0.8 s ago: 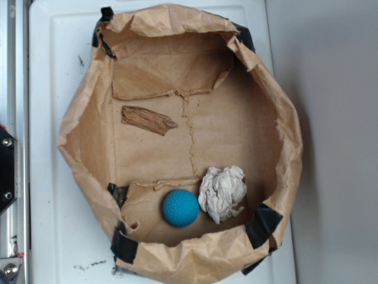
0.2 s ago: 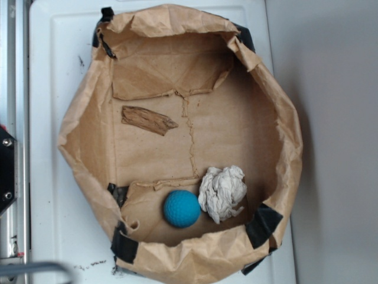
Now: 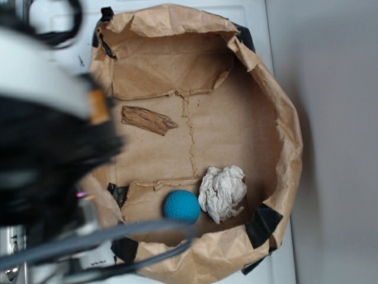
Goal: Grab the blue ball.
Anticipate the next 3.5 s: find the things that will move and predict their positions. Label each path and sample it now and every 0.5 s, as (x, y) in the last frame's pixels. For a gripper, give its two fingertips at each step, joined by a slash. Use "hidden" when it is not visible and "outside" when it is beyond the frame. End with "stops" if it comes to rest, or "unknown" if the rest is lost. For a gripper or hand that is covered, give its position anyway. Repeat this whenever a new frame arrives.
blue dimpled ball: (181, 208) (181, 208) (181, 208) (181, 208) (181, 208) (184, 215) (185, 219) (184, 176)
black robot gripper: (89, 207)/(94, 127) (187, 170)/(190, 90) (183, 163)/(188, 91) (162, 169)/(170, 102) (165, 186)/(173, 124) (183, 228)/(191, 176) (183, 237)/(191, 198) (181, 195)/(189, 157)

